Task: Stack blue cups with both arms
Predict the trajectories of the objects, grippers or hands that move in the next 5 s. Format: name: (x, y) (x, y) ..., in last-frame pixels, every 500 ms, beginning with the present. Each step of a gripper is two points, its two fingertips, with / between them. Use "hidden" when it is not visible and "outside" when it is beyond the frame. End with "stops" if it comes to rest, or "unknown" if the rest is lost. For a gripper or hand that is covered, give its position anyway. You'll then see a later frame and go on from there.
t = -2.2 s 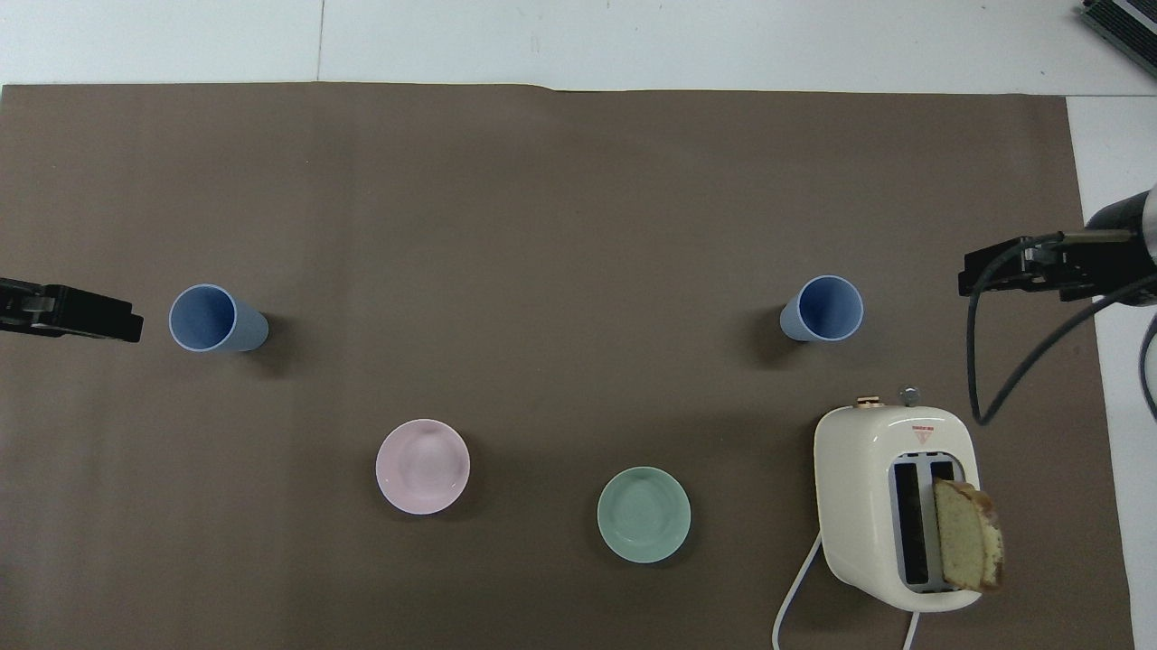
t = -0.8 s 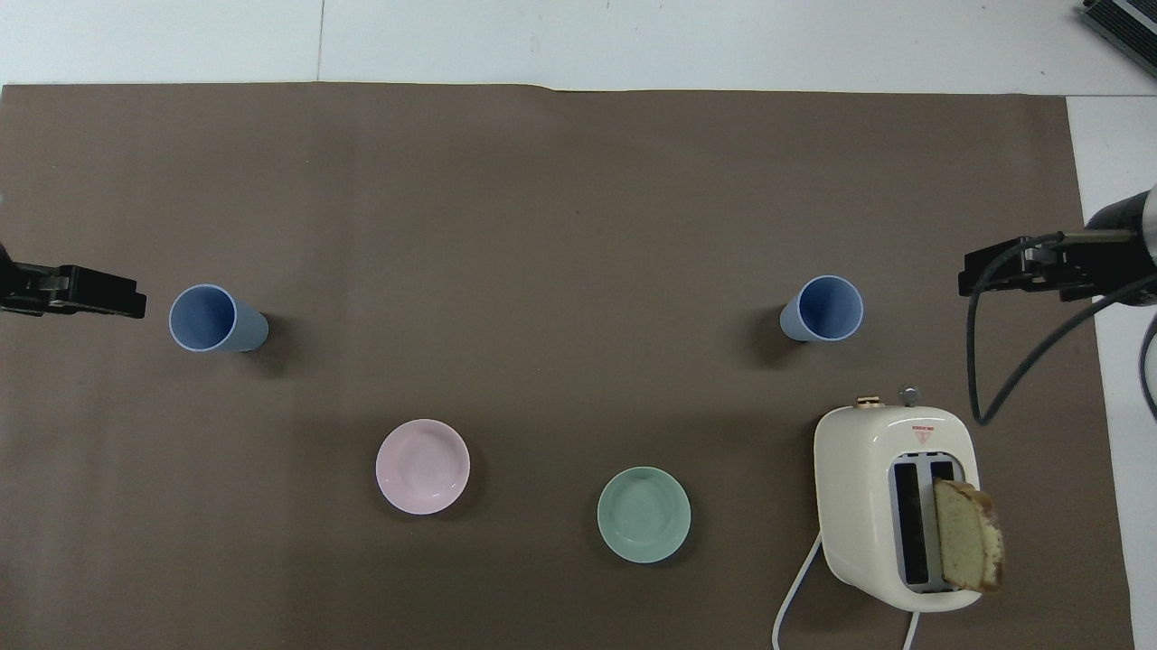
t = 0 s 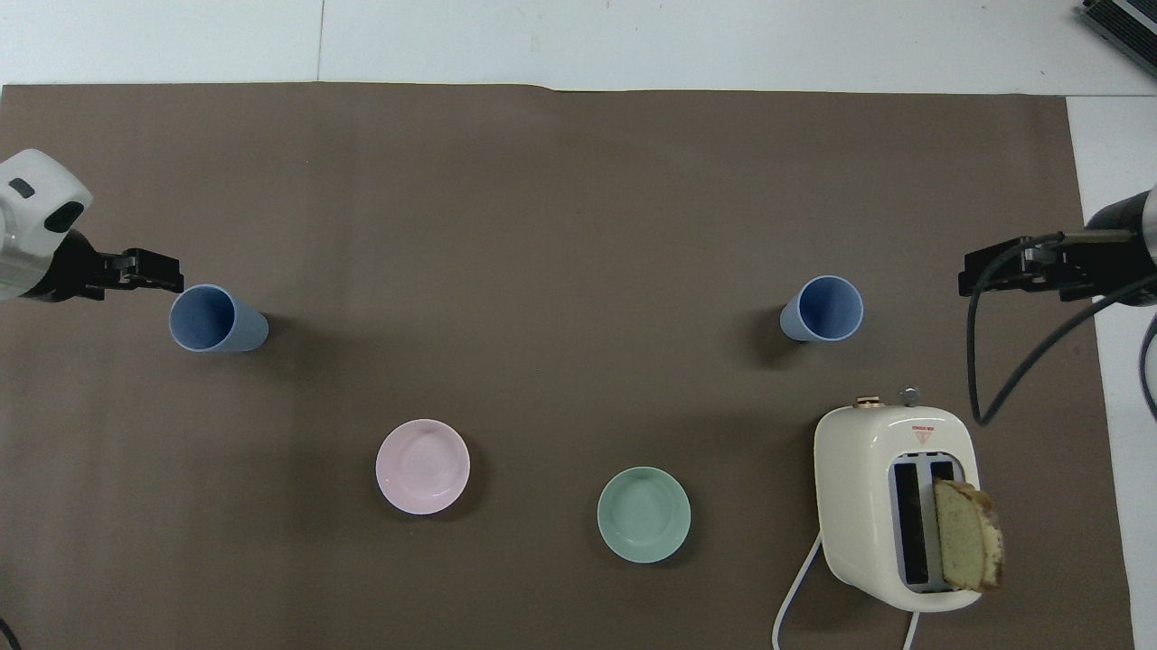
blue cup: (215, 320) (215, 320) (216, 317) (219, 295) (274, 260) (408, 260) (524, 289) (560, 304) stops
robot's left gripper: (166, 284)/(89, 292) (192, 310)/(121, 319) (192, 320)/(155, 324) (172, 304)/(168, 304) (207, 257)/(204, 258) (386, 273)/(383, 274) (489, 297)/(485, 298) (526, 311)/(522, 312) (537, 306)/(520, 311) (483, 262)/(412, 282) (330, 270)/(250, 281)

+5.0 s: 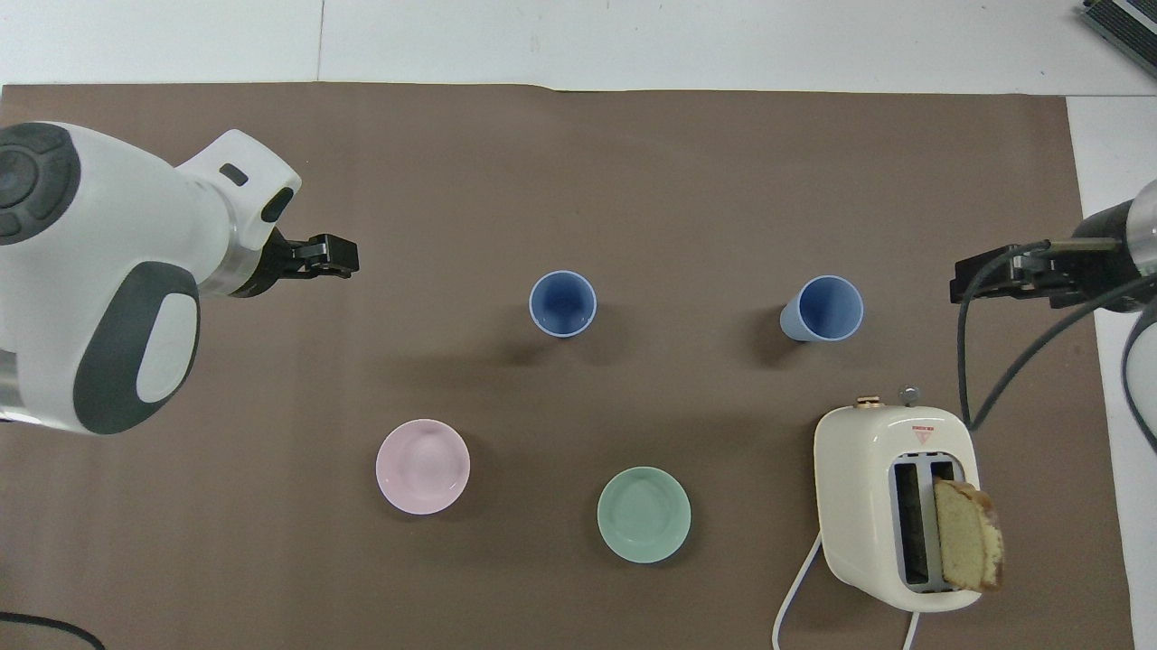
blue cup: (823, 311) (823, 311) (823, 311) (822, 311) (820, 312) (797, 303) (717, 279) (617, 301) (568, 311) stops
robot's left gripper: (340, 267)/(259, 279) (229, 302)/(146, 300) (183, 309)/(89, 300) (134, 327)/(28, 316) (115, 334)/(5, 322) (105, 340)/outside stops
robot's right gripper: (1049, 296)/(956, 292) (961, 307)/(884, 303) (906, 313)/(836, 312) (886, 322)/(821, 321) (854, 325)/(842, 325) (838, 305)/(834, 304) (747, 290)/(743, 289) (652, 308)/(647, 307) (601, 316)/(597, 315) stops

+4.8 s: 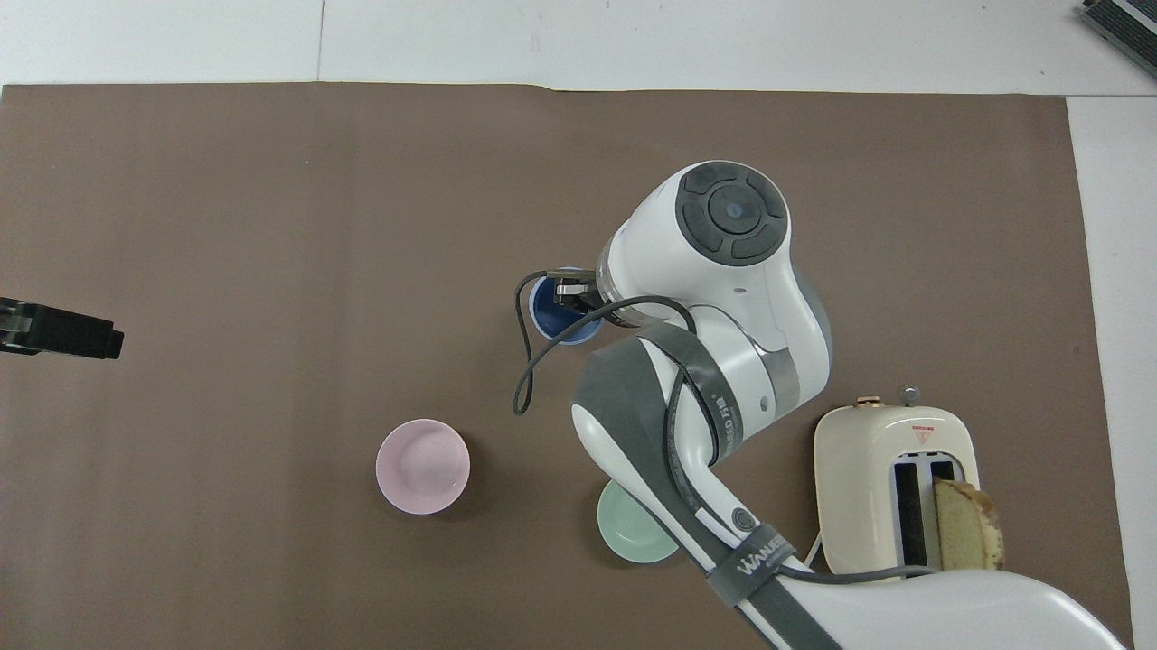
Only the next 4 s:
robot's right gripper: (601, 311)/(597, 311) (595, 312)/(591, 312) (611, 315)/(578, 312) (641, 309)/(572, 302) (760, 290)/(678, 283) (938, 273)/(847, 277) (1013, 296)/(917, 300) (1005, 292)/(911, 296) (1028, 291)/(933, 293)

